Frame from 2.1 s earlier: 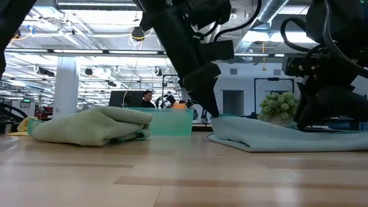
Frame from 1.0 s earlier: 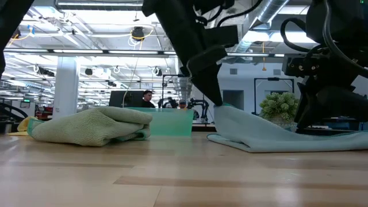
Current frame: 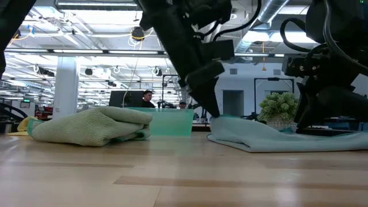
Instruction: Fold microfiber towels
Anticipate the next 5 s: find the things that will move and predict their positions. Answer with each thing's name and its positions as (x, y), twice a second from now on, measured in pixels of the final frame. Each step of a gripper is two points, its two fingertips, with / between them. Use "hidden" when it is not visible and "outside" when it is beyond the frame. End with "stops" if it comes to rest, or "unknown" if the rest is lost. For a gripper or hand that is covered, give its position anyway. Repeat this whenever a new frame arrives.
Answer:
light blue microfiber towel: (288, 138) (289, 139) (289, 140) (287, 140) (285, 137) (286, 137) (285, 137) (280, 138) (276, 139) (279, 139) (279, 139)
robot's left gripper: (217, 116)/(217, 116) (204, 120)/(207, 122) (219, 127)/(223, 128) (208, 143)/(211, 144) (213, 134)/(216, 135) (218, 129)/(221, 130) (243, 142)/(245, 142) (236, 135)/(237, 135) (226, 140)/(226, 140) (206, 132)/(205, 132) (220, 131)/(220, 132)
robot's right gripper: (300, 128)/(296, 121) (288, 124)/(285, 118) (278, 113)/(276, 114) (276, 136)/(276, 135) (270, 116)/(270, 116) (271, 110)/(272, 110) (275, 114)/(275, 114) (281, 109)/(277, 112) (291, 132)/(285, 132) (298, 134)/(292, 134) (299, 105)/(286, 109)

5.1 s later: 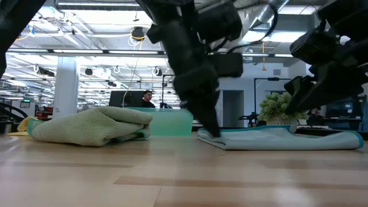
light blue microfiber towel: (279, 139) (273, 140) (266, 140) (260, 141) (267, 142) (277, 142) (279, 142) (279, 143) (272, 143) (272, 143) (276, 142)
robot's left gripper: (217, 140)/(217, 141) (216, 134)/(216, 134) (221, 128)/(222, 130) (220, 137)/(220, 137) (221, 130)/(222, 131) (220, 133)/(221, 133) (237, 125)/(238, 126) (222, 141)/(222, 142) (227, 123)/(227, 124) (205, 128)/(205, 130) (208, 116)/(208, 117)
robot's right gripper: (300, 109)/(286, 113) (302, 114)/(287, 117) (318, 129)/(299, 133) (295, 135)/(291, 135) (317, 139)/(311, 140) (308, 122)/(303, 122) (334, 101)/(317, 104) (352, 142)/(335, 140) (316, 114)/(295, 110) (300, 155)/(274, 141) (287, 157)/(281, 154)

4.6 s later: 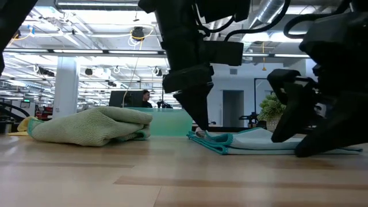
light blue microfiber towel: (272, 143) (277, 142) (293, 131) (293, 133) (292, 134) (289, 129) (282, 126) (273, 128) (259, 125) (260, 118) (259, 115)
robot's left gripper: (204, 128)/(204, 130) (210, 116)/(210, 116) (228, 123)/(228, 123) (210, 138)/(210, 138) (196, 125)/(196, 125) (210, 139)/(210, 139) (214, 138)/(214, 138) (211, 128)/(211, 128) (206, 90)/(206, 90) (191, 110)/(191, 110) (193, 139)/(193, 139)
robot's right gripper: (294, 156)/(271, 143) (288, 153)/(286, 152) (339, 113)/(338, 113) (352, 116)/(349, 116) (355, 113)/(352, 113) (299, 66)/(298, 66) (258, 115)/(257, 115) (246, 125)/(245, 125) (236, 114)/(236, 114) (249, 92)/(248, 93) (252, 86)/(251, 86)

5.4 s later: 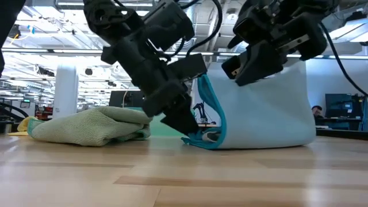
light blue microfiber towel: (254, 110) (256, 128) (252, 130) (246, 131) (243, 132) (242, 133) (237, 136) (238, 136) (237, 136) (236, 136) (234, 133)
robot's left gripper: (202, 143)/(202, 143) (204, 144)/(204, 144) (193, 104)/(193, 104) (206, 127)/(206, 127) (199, 135)/(199, 135) (200, 134)/(200, 134) (203, 120)/(203, 120) (216, 118)/(216, 118) (196, 138)/(196, 138) (211, 111)/(211, 111) (181, 84)/(181, 84)
robot's right gripper: (238, 83)/(238, 83) (231, 124)/(230, 125) (229, 134)/(228, 134) (225, 131)/(220, 133) (226, 88)/(223, 90) (260, 91)/(258, 92) (246, 135)/(246, 135) (251, 112)/(250, 112) (261, 139)/(260, 139) (250, 113)/(248, 114) (221, 137)/(215, 135)

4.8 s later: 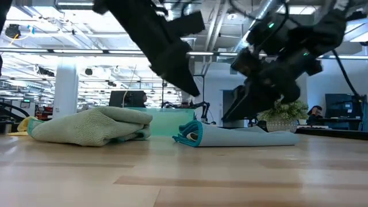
light blue microfiber towel: (235, 136) (233, 129) (231, 121) (231, 118) (232, 125) (225, 126) (230, 128) (248, 133) (274, 140) (295, 146) (289, 147)
robot's left gripper: (198, 96)/(198, 96) (154, 71)/(154, 71) (128, 55)/(128, 55) (109, 38)/(109, 38) (111, 35)/(111, 35) (125, 36)/(125, 36) (168, 80)/(168, 80) (177, 86)/(177, 86) (218, 112)/(218, 112) (263, 153)/(263, 153) (264, 154)/(264, 154)
robot's right gripper: (229, 121)/(223, 121) (221, 146)/(216, 145) (227, 126)/(226, 126) (225, 88)/(224, 88) (222, 119)/(221, 119) (216, 116)/(215, 116) (218, 121)/(217, 121) (243, 129)/(240, 129) (291, 134)/(284, 135) (282, 128)/(269, 128) (270, 130)/(257, 128)

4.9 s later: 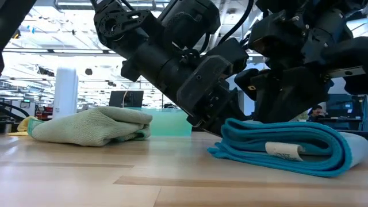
light blue microfiber towel: (292, 147) (276, 148) (276, 149) (267, 148) (265, 143) (229, 129) (193, 116) (164, 105) (160, 107) (160, 113) (162, 115)
robot's left gripper: (264, 154)/(264, 154) (237, 143)/(237, 143) (198, 130)/(198, 130) (176, 129)/(176, 129) (132, 50)/(132, 50) outside outside outside outside outside (120, 0)/(120, 0)
robot's right gripper: (270, 128)/(256, 127) (266, 130)/(256, 130) (268, 119)/(238, 119) (258, 162)/(239, 160) (249, 144)/(245, 143) (189, 65)/(188, 65) (166, 67)/(167, 67) (156, 100)/(156, 100) (154, 102)/(155, 102) stops

